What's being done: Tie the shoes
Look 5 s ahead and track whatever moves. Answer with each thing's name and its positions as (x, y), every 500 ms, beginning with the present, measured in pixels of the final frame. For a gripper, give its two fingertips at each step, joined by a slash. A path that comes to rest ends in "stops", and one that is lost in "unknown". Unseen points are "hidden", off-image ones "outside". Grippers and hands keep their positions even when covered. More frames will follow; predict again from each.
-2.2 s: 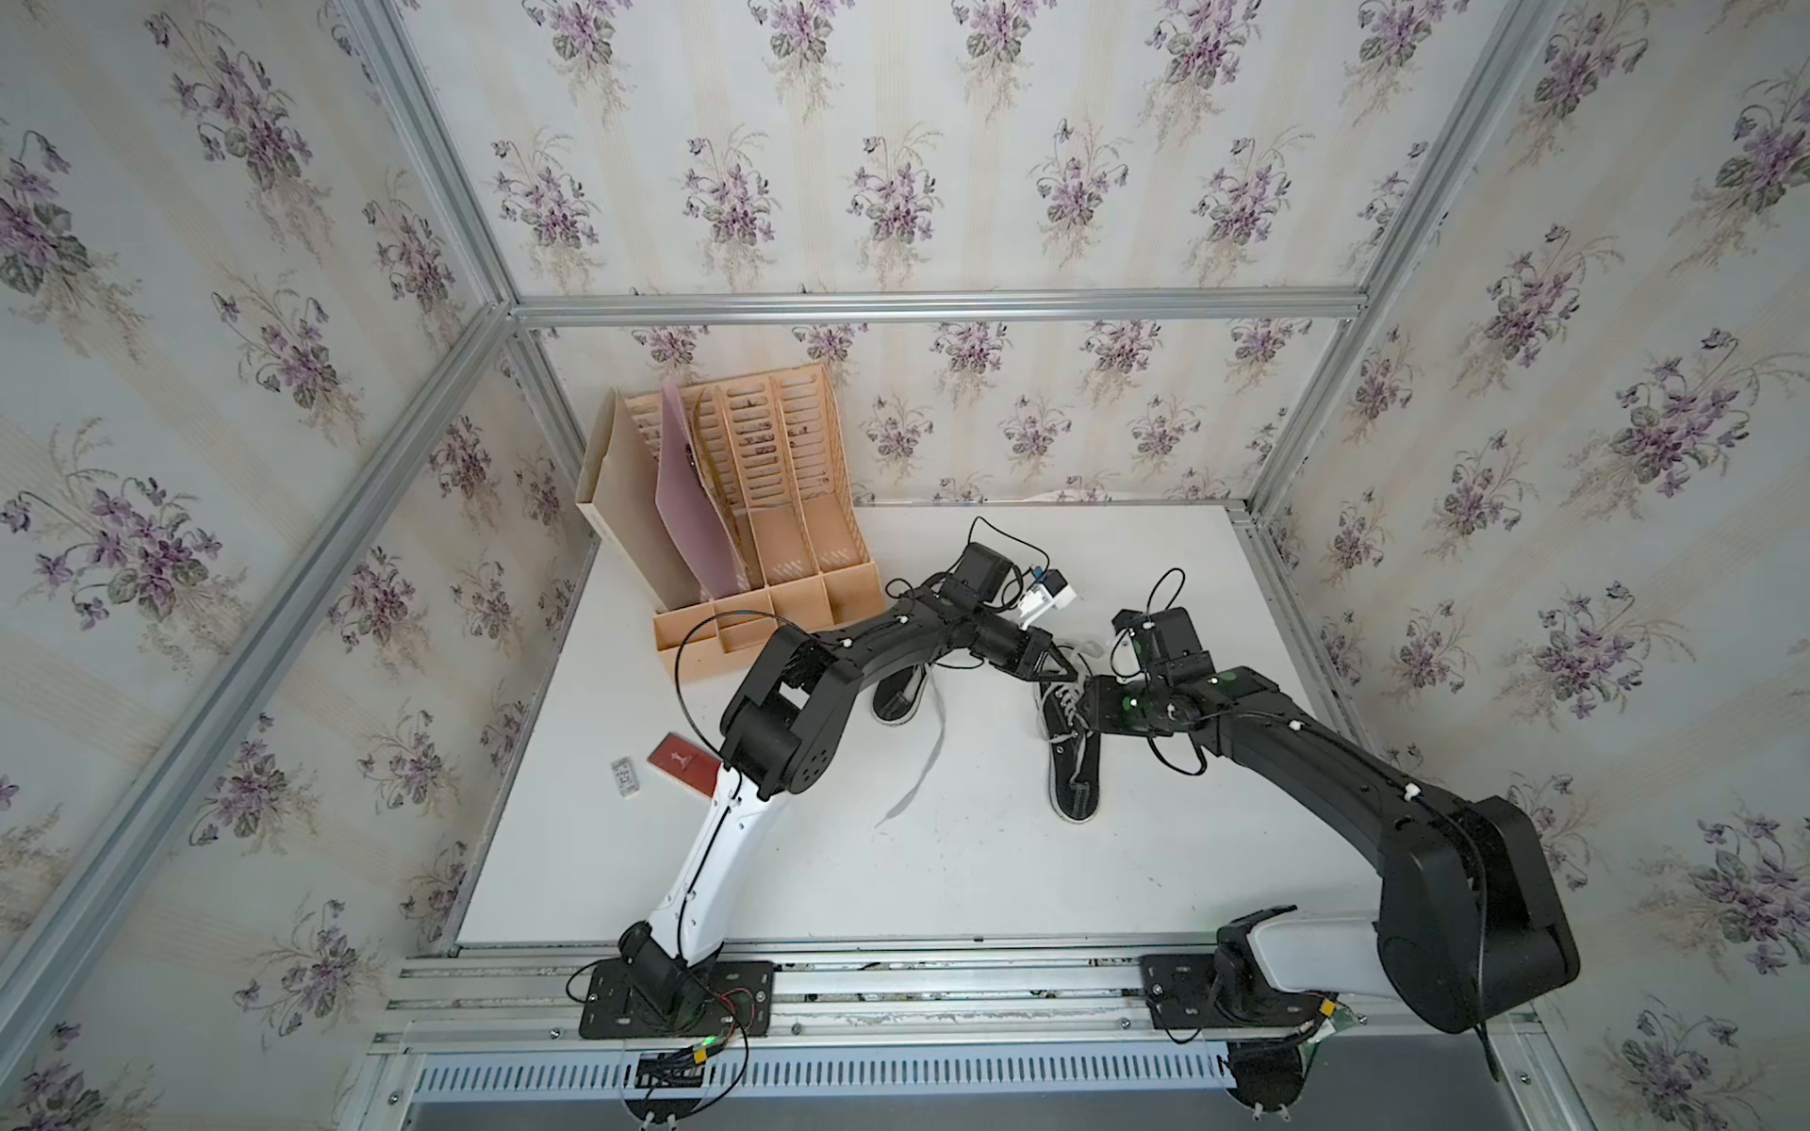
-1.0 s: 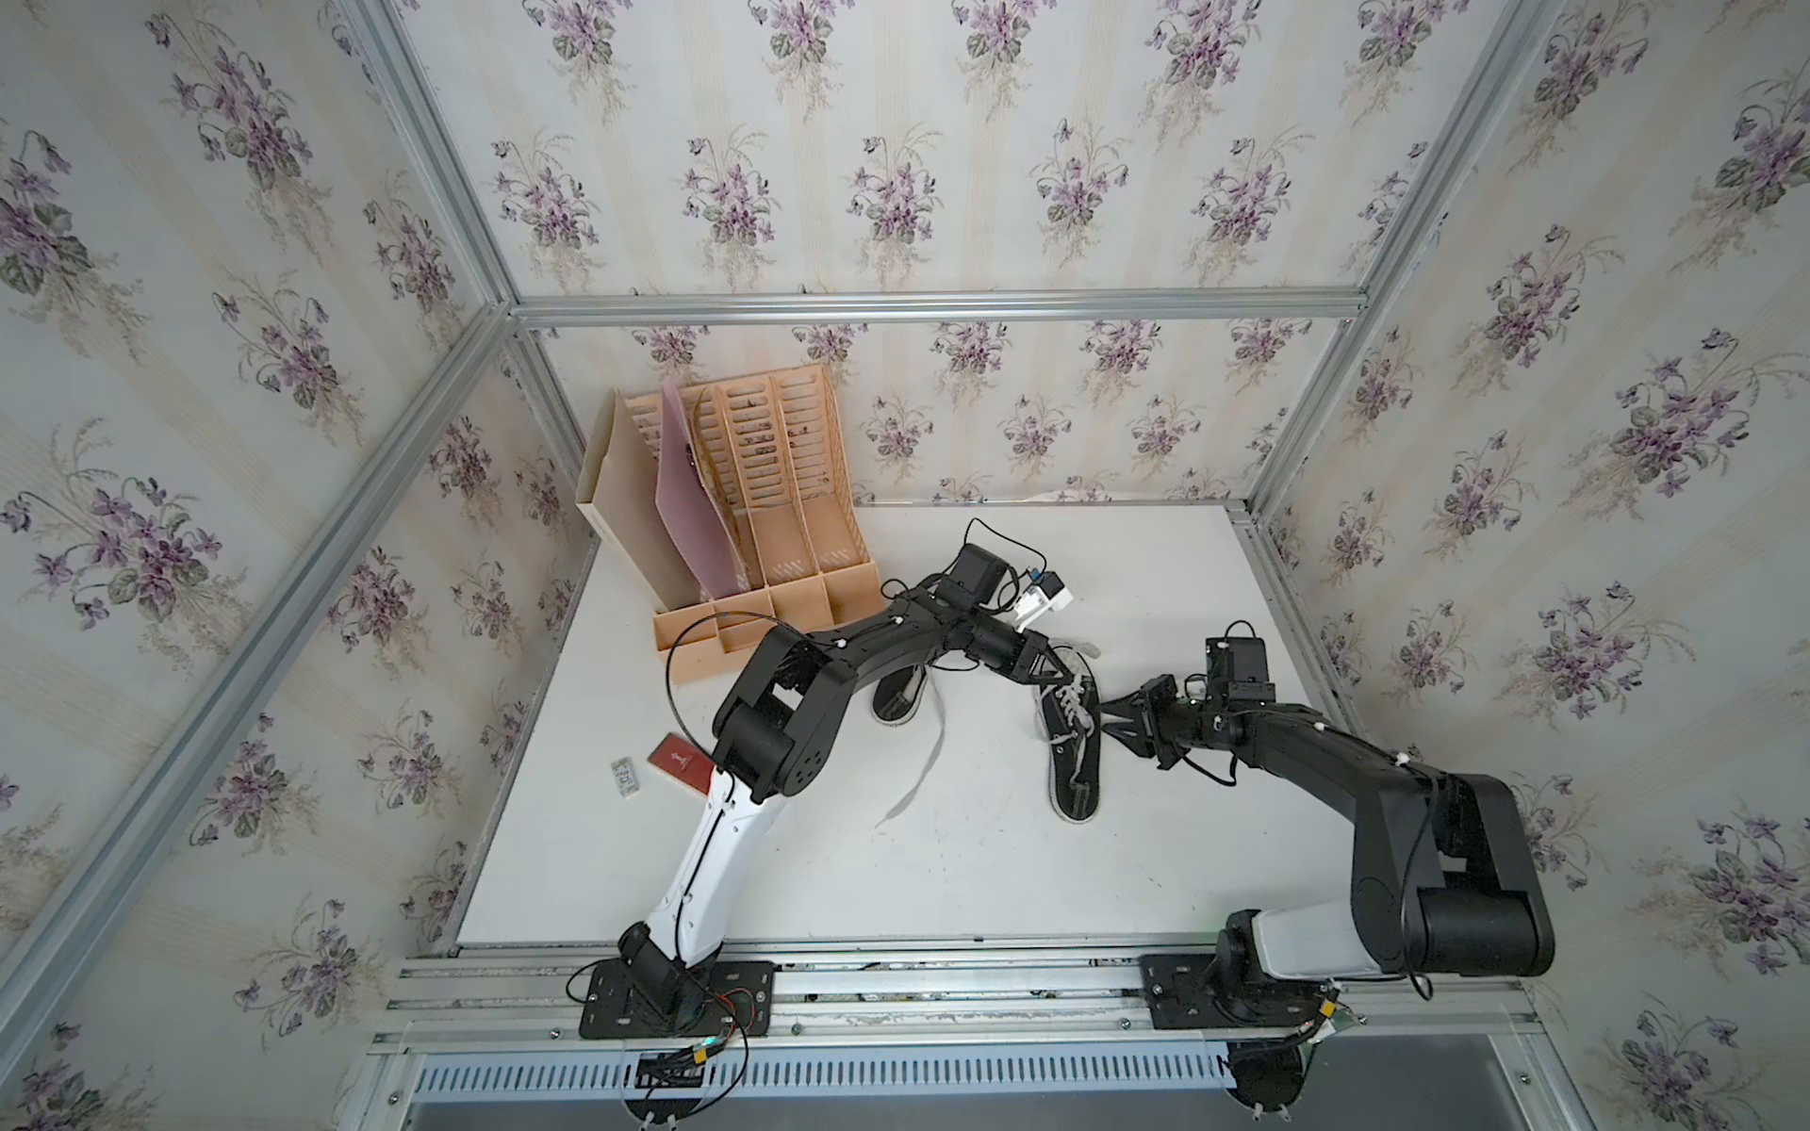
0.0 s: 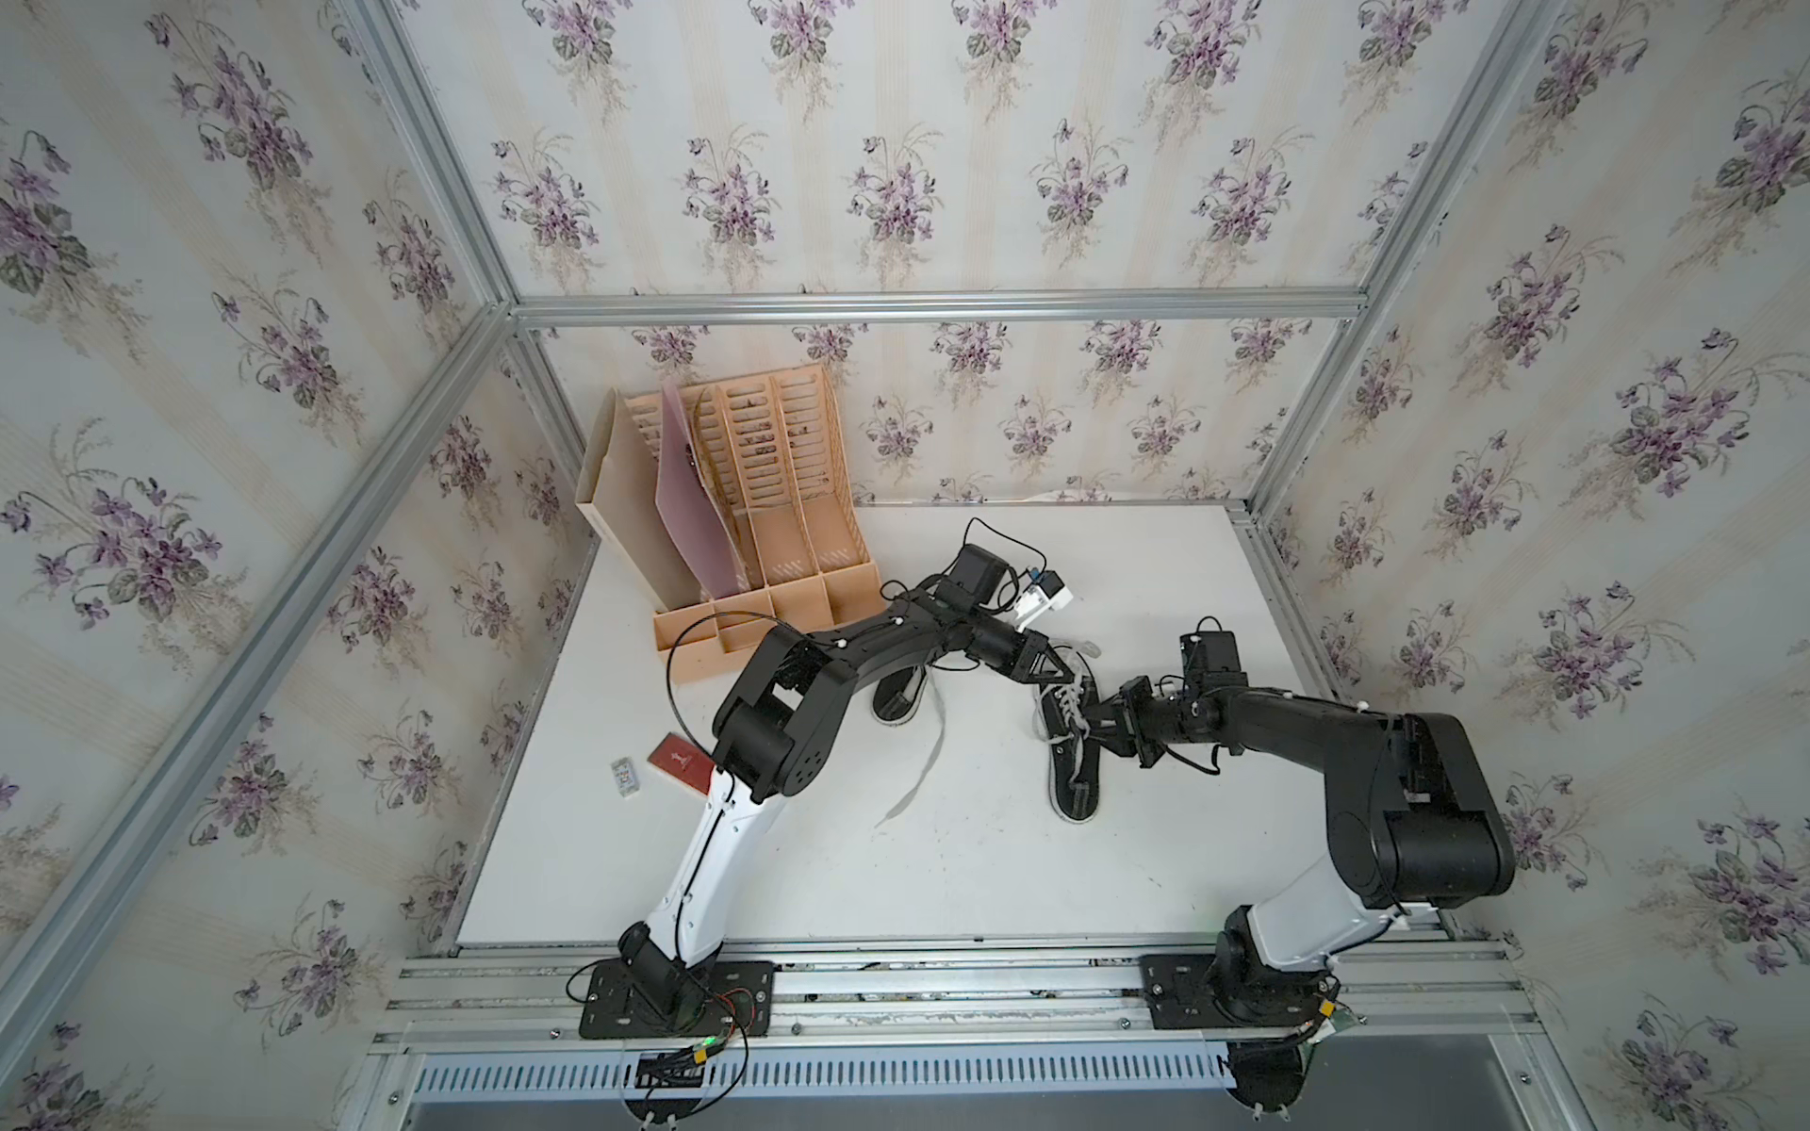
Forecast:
robot's left gripper: (1072, 678)/(1072, 678) (1067, 677)/(1068, 677) (1016, 676)/(1036, 683) (996, 638)/(1022, 643) (1004, 651)/(1026, 661) (1011, 661)/(1029, 674) (1019, 659)/(1022, 661) (985, 634)/(986, 634) (943, 657)/(944, 657) (923, 663)/(923, 663) (943, 648)/(944, 648)
robot's right gripper: (1075, 716)/(1080, 734) (1090, 702)/(1091, 704) (1108, 708)/(1109, 710) (1102, 686)/(1103, 688) (1098, 680)/(1100, 682) (1098, 680)/(1099, 681) (1101, 675)/(1103, 676) (1125, 654)/(1127, 656) (1210, 702)/(1212, 704) (1272, 731)/(1274, 734) (1246, 704)/(1271, 731)

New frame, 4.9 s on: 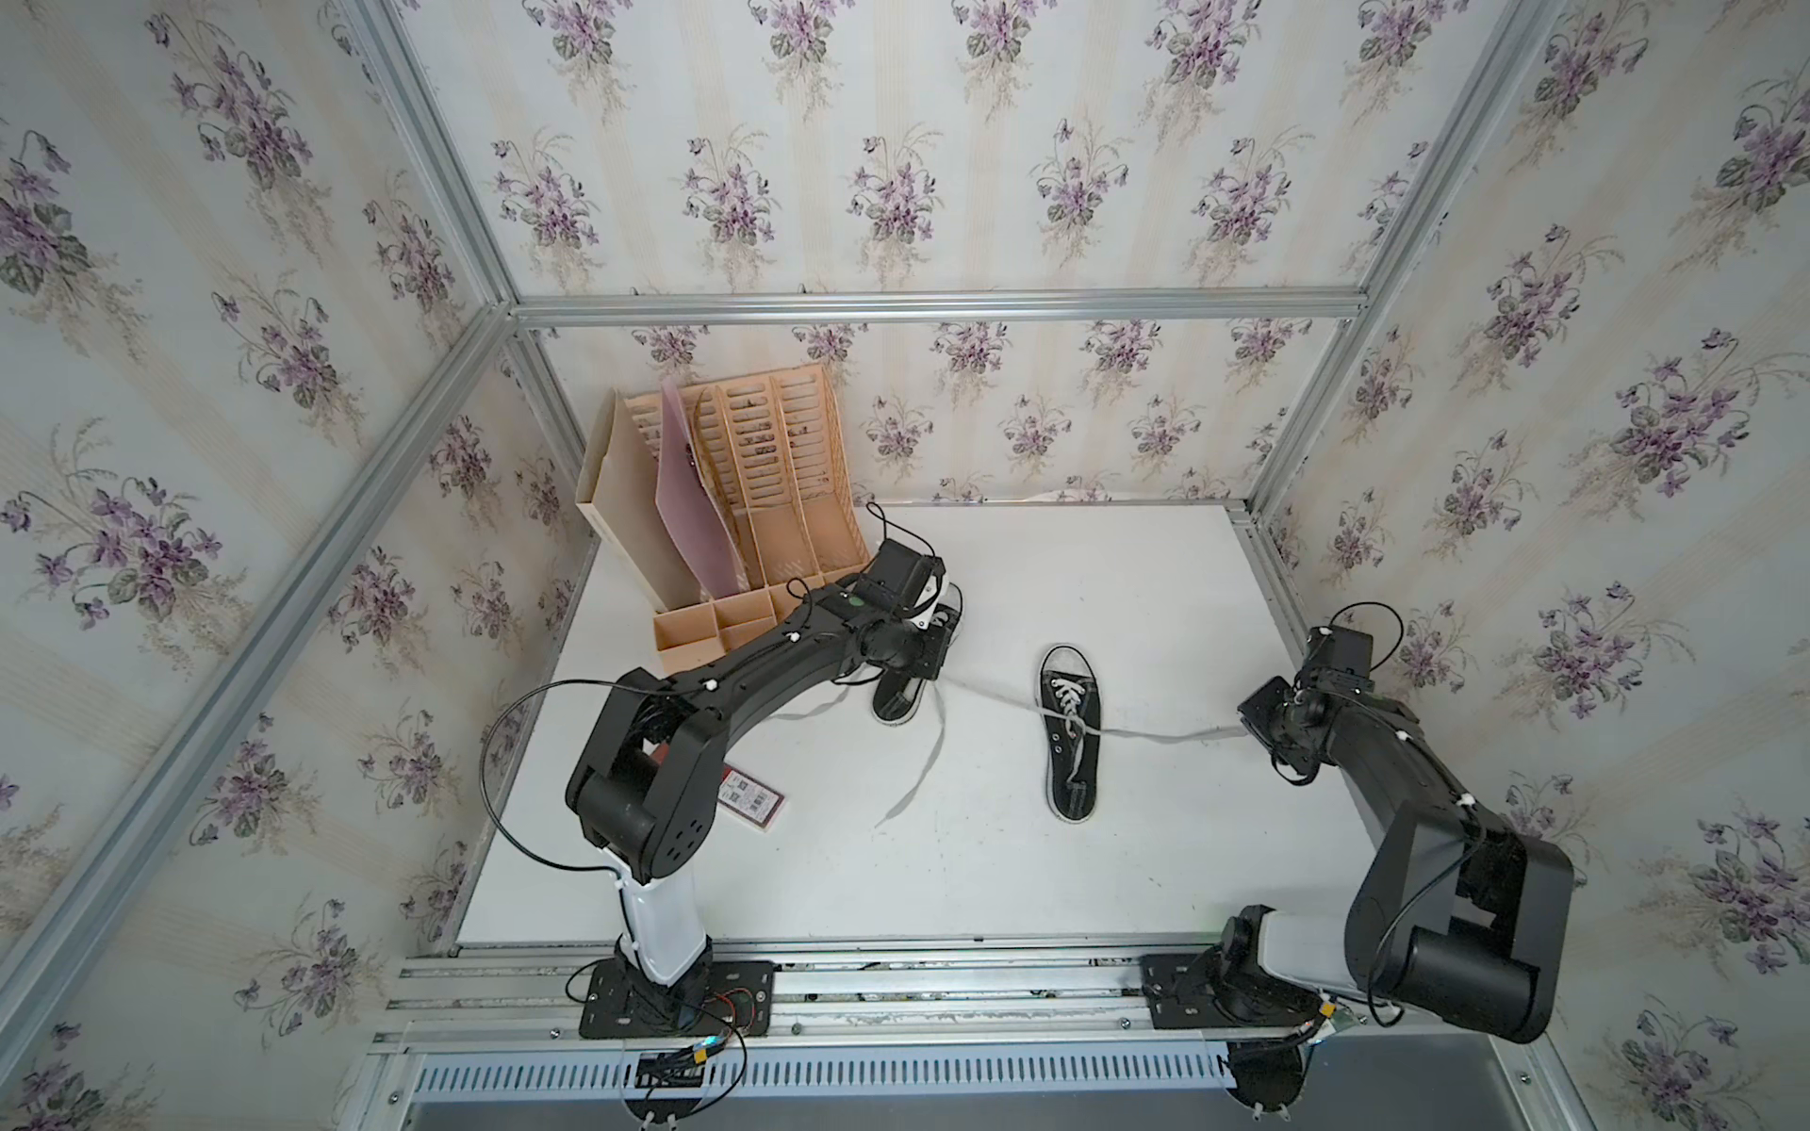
white shoelace: (1086, 715) (1077, 706) (1059, 697) stops
robot's left gripper: (934, 658)/(934, 658) (976, 616)/(977, 616) (983, 618)/(983, 618) (976, 612)/(976, 612) (975, 610)/(976, 610) (963, 611)/(981, 612) (1003, 624)/(1028, 624) (1048, 657)/(1070, 651) (1057, 684)/(1079, 680) (1062, 689)/(1082, 685) (1069, 694)/(1079, 692)
robot's right gripper: (1254, 720)/(1268, 735) (1125, 646)/(1160, 660) (1032, 692)/(1062, 690) (1044, 702)/(1068, 700) (1039, 704)/(1057, 702) (1069, 706)/(1071, 706) (1077, 714)/(1078, 714) (1071, 723)/(1072, 723) (1070, 715)/(1072, 716) stops

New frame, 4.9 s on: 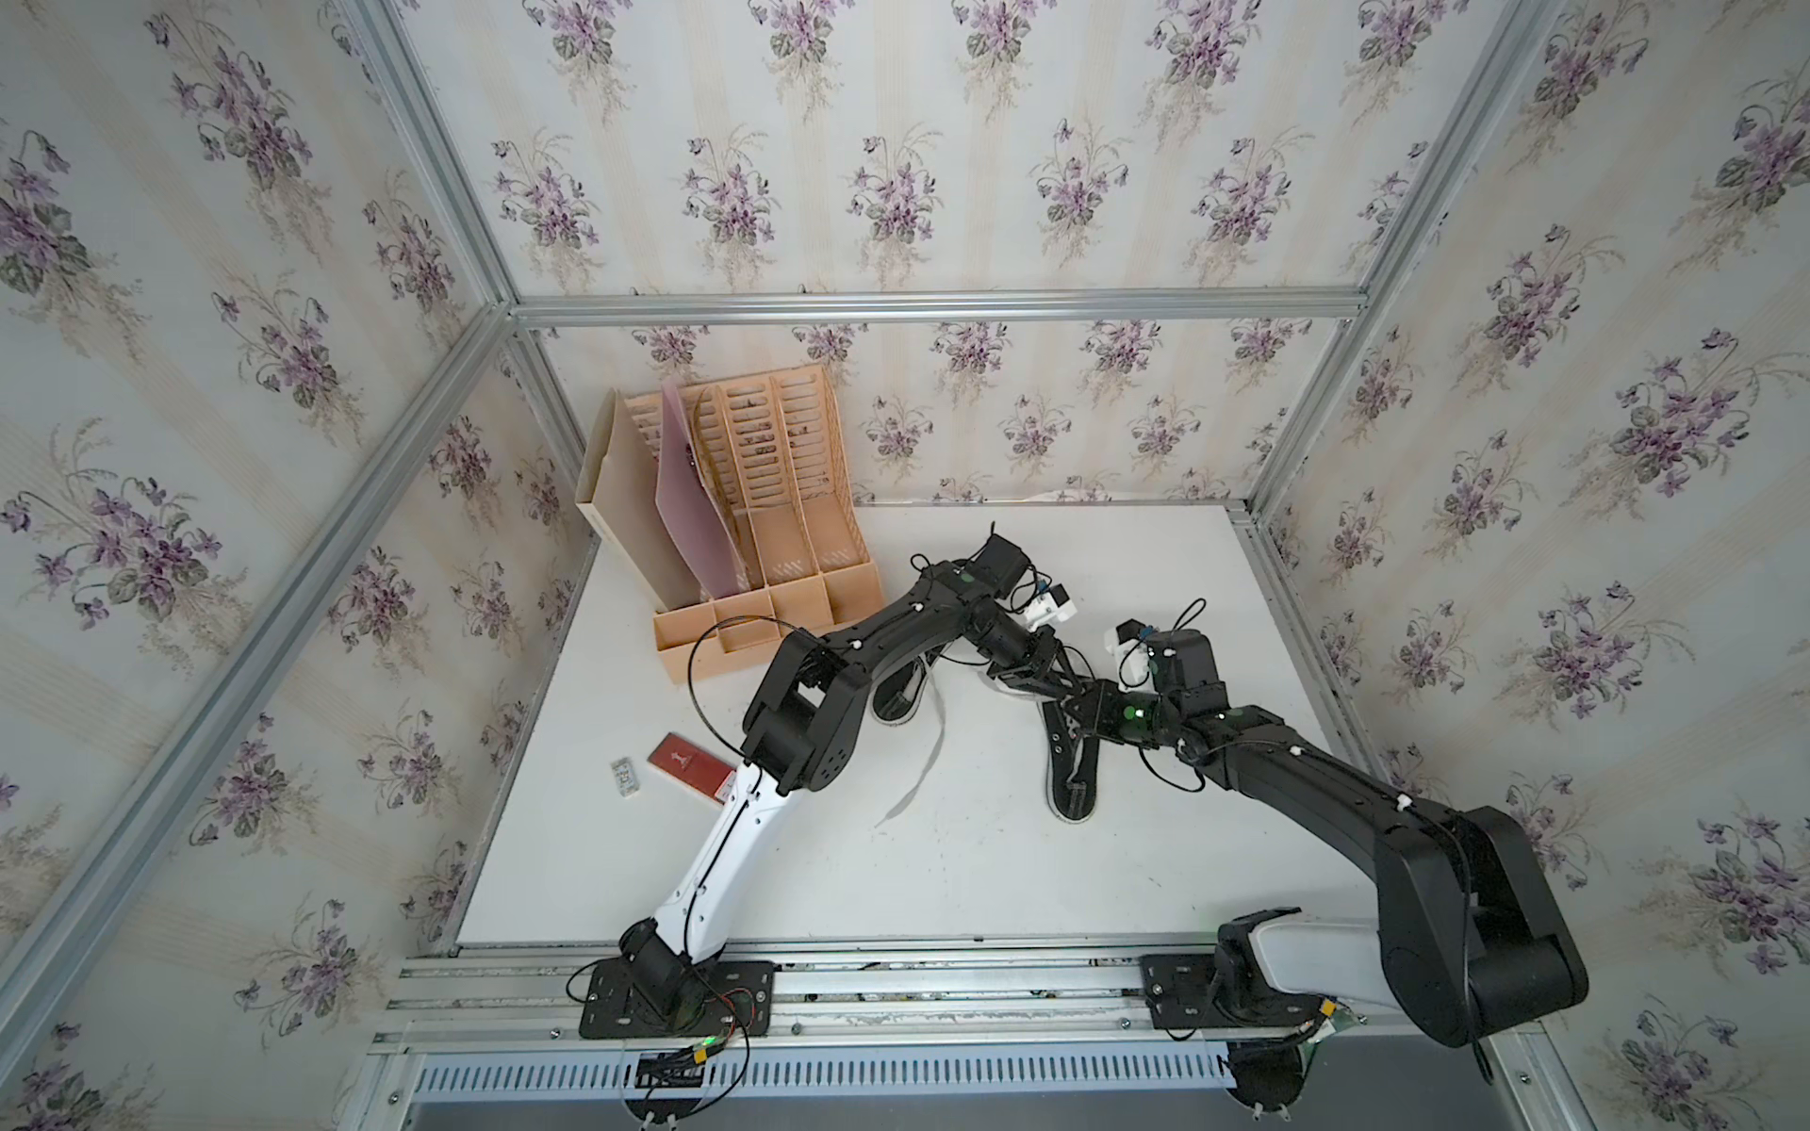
robot's right gripper: (1067, 707)/(1068, 707) (1079, 707)/(1080, 708) (1076, 712)/(1077, 712) (1072, 709)/(1073, 709) (1074, 707)/(1076, 707) (1074, 701)/(1083, 704) (1154, 702)/(1189, 730) (1164, 720)/(1196, 749) (1182, 728)/(1184, 729) (1080, 605)/(1081, 605) (1068, 583)/(1093, 596)

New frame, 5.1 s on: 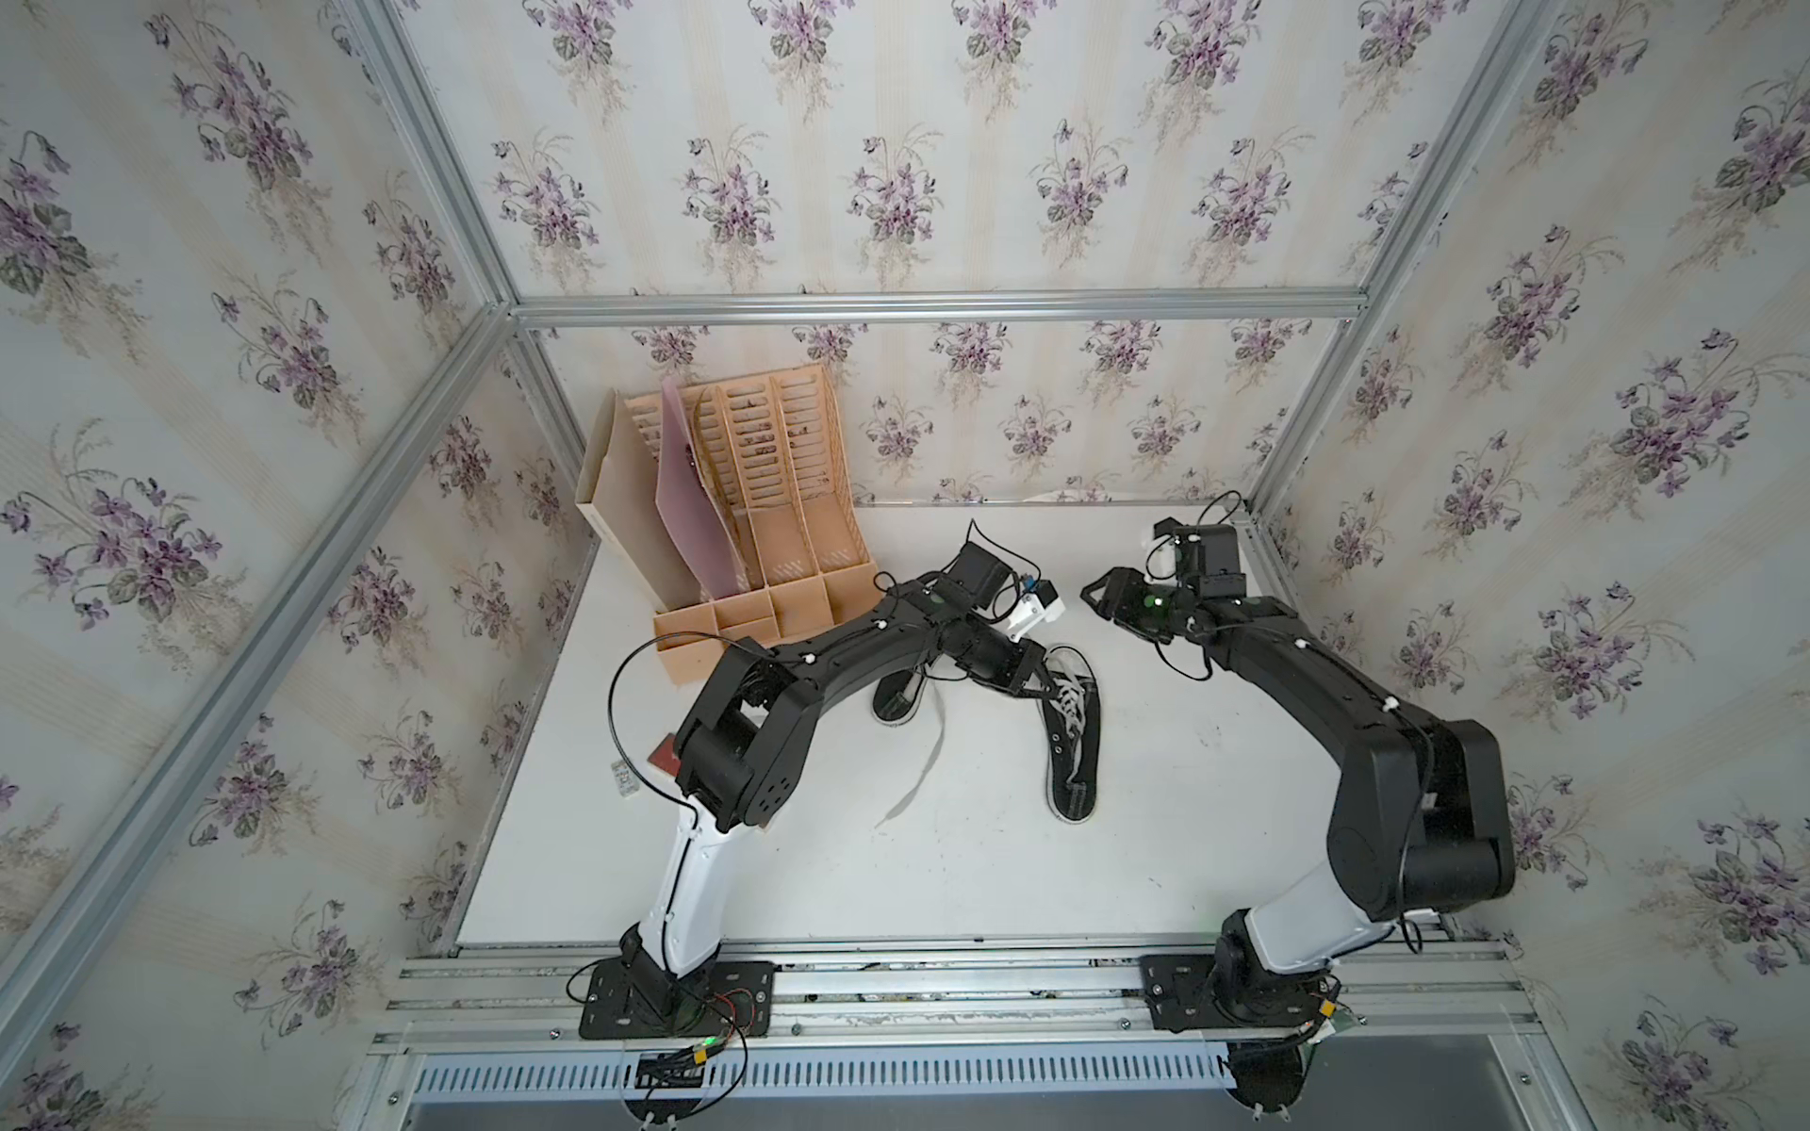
robot's left gripper: (1056, 694)/(1057, 694) (1063, 687)/(1064, 687) (1066, 684)/(1067, 684) (1053, 680)/(1072, 684) (1015, 642)/(1047, 647) (1008, 642)/(1042, 645) (1023, 644)/(1054, 646) (1018, 649)/(1039, 651) (1036, 655)/(1036, 655) (1013, 636)/(1014, 636) (989, 650)/(989, 650)
robot's right gripper: (1083, 593)/(1107, 606) (1090, 695)/(1110, 702) (1056, 696)/(1075, 698) (1063, 694)/(1065, 694) (1068, 697)/(1070, 697) (1069, 704)/(1070, 704) (1067, 710)/(1069, 710) (1066, 706)/(1067, 706) (1066, 701)/(1067, 701) stops

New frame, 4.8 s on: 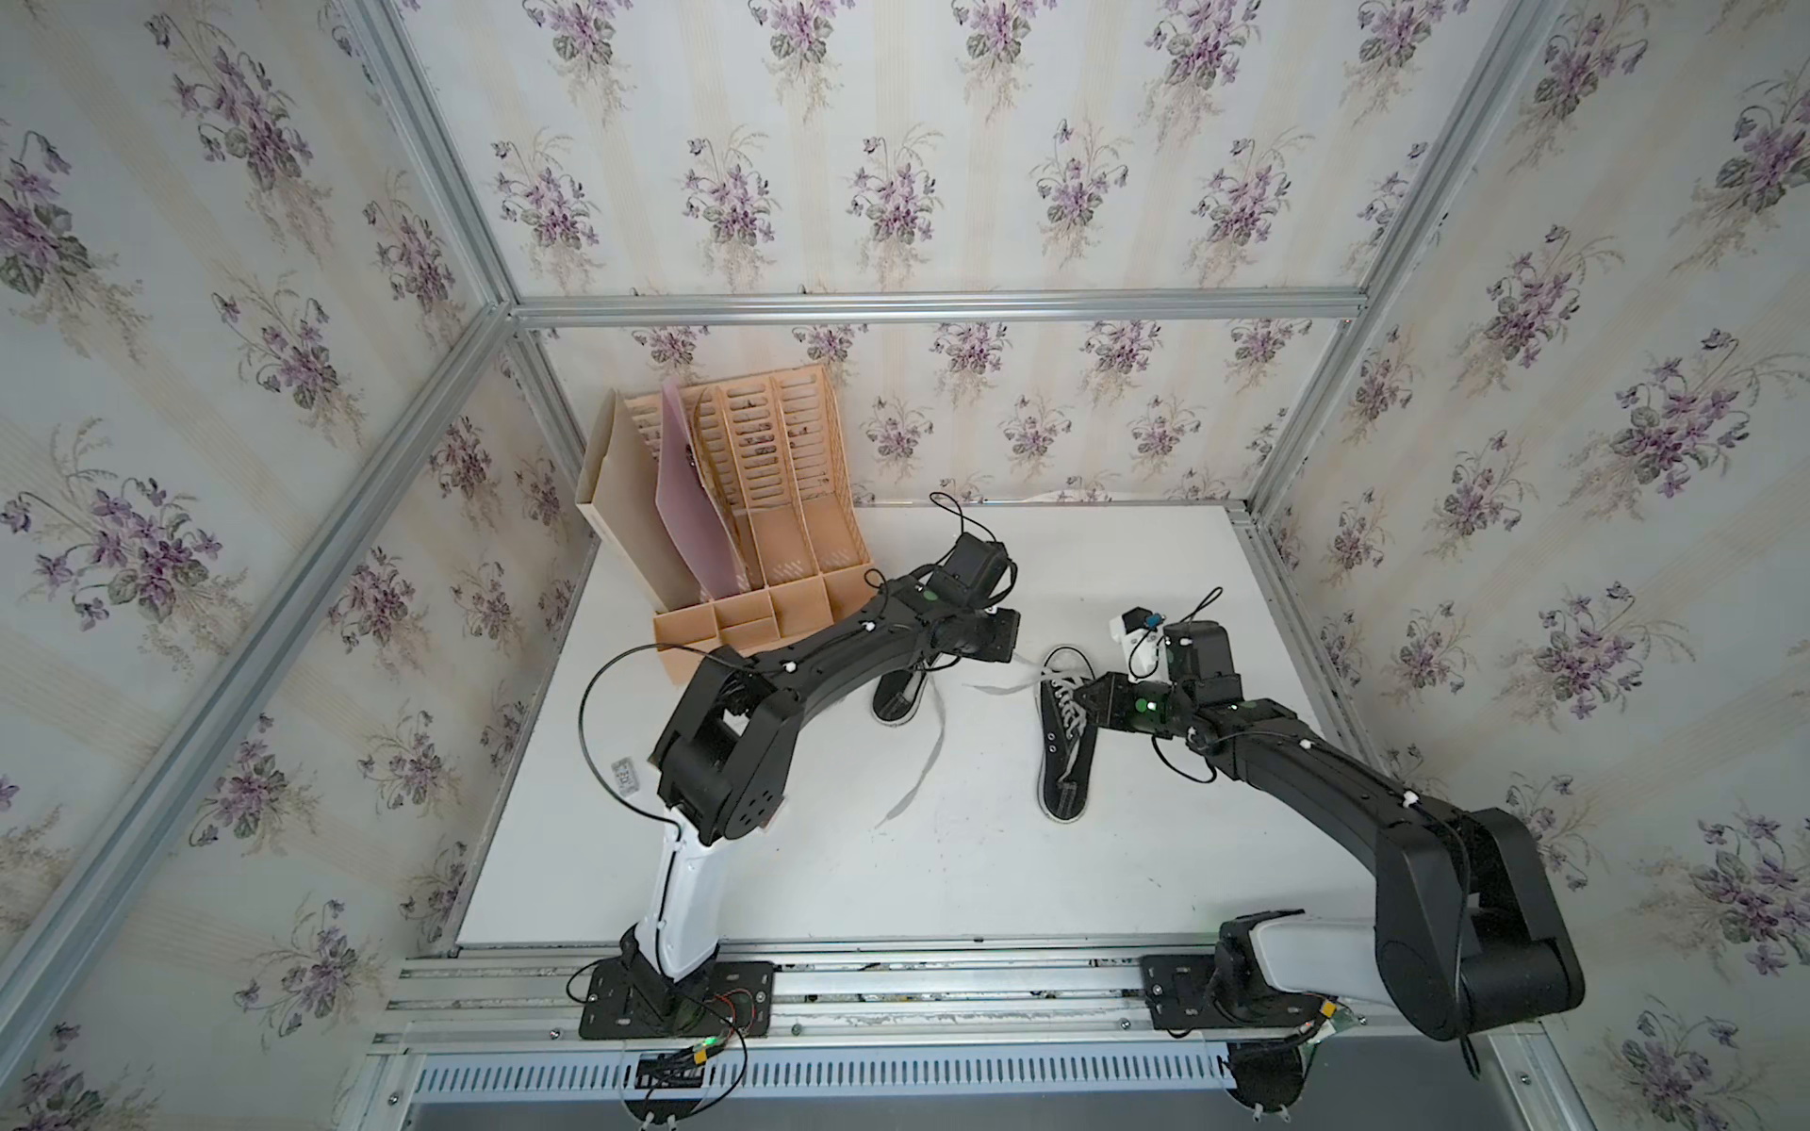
robot's left gripper: (1002, 639)/(1002, 639) (1001, 677)/(1001, 677) (1068, 739)/(1069, 739) (1112, 776)/(1121, 789) (1061, 725)/(1083, 749) (1064, 679)/(1094, 692) (1068, 694)/(1092, 701) (1076, 699)/(1087, 701) (1065, 697)/(1065, 698) (1051, 695)/(1051, 695) (1049, 696)/(1050, 696)
robot's right gripper: (1076, 694)/(1077, 695) (1076, 691)/(1077, 692) (1076, 695)/(1077, 696) (1077, 696)/(1079, 696) (1081, 709)/(1082, 709) (1079, 715)/(1080, 715) (1077, 713)/(1079, 714) (1078, 715)/(1079, 715) (1092, 726)/(1108, 732) (1078, 771)/(1091, 777) (1067, 775)/(1081, 779)

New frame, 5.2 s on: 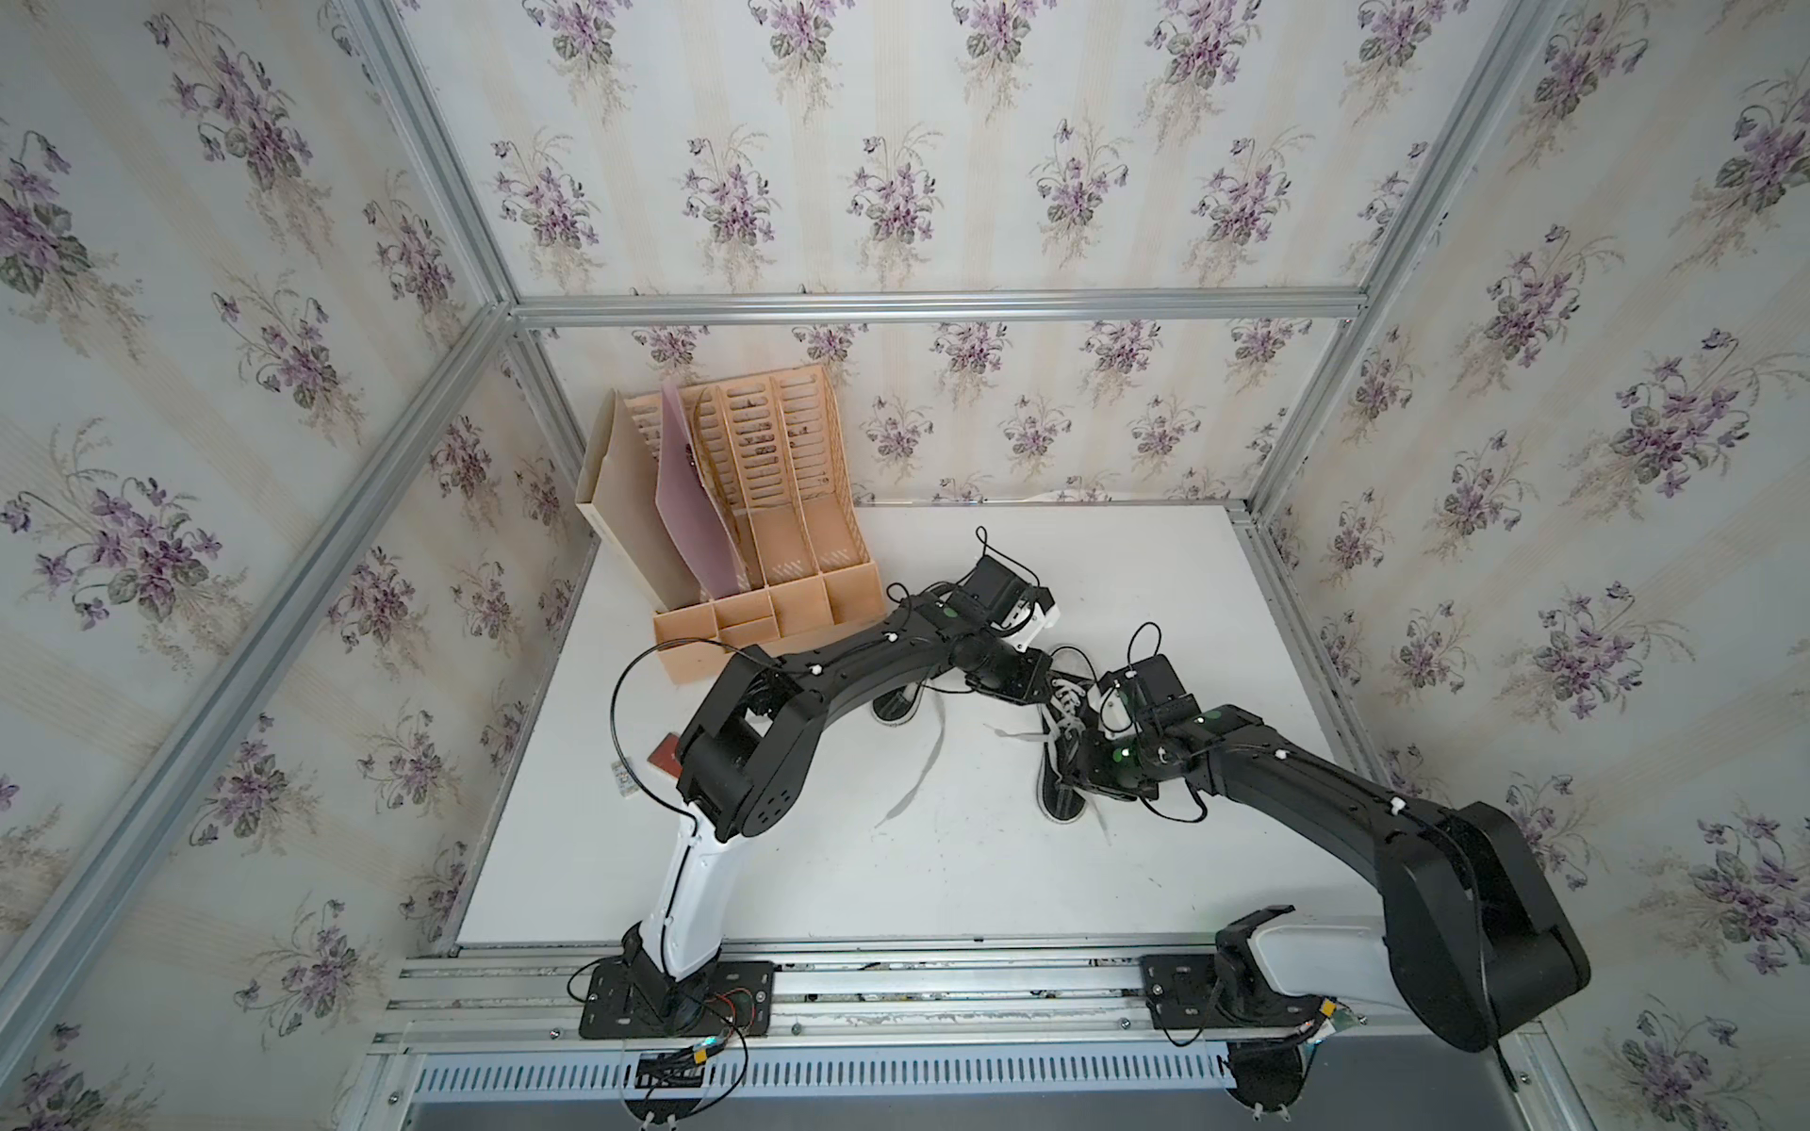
robot's left gripper: (1049, 697)/(1049, 697) (1048, 697)/(1048, 697) (1041, 701)/(1041, 701) (1043, 723)/(1043, 723) (1065, 751)/(1065, 751) (1069, 767)/(1073, 771) (1051, 744)/(1071, 766) (1047, 714)/(1061, 725) (1062, 713)/(1075, 720) stops
robot's right gripper: (1064, 777)/(1078, 781) (1070, 766)/(1071, 767) (1099, 742)/(1100, 743) stops

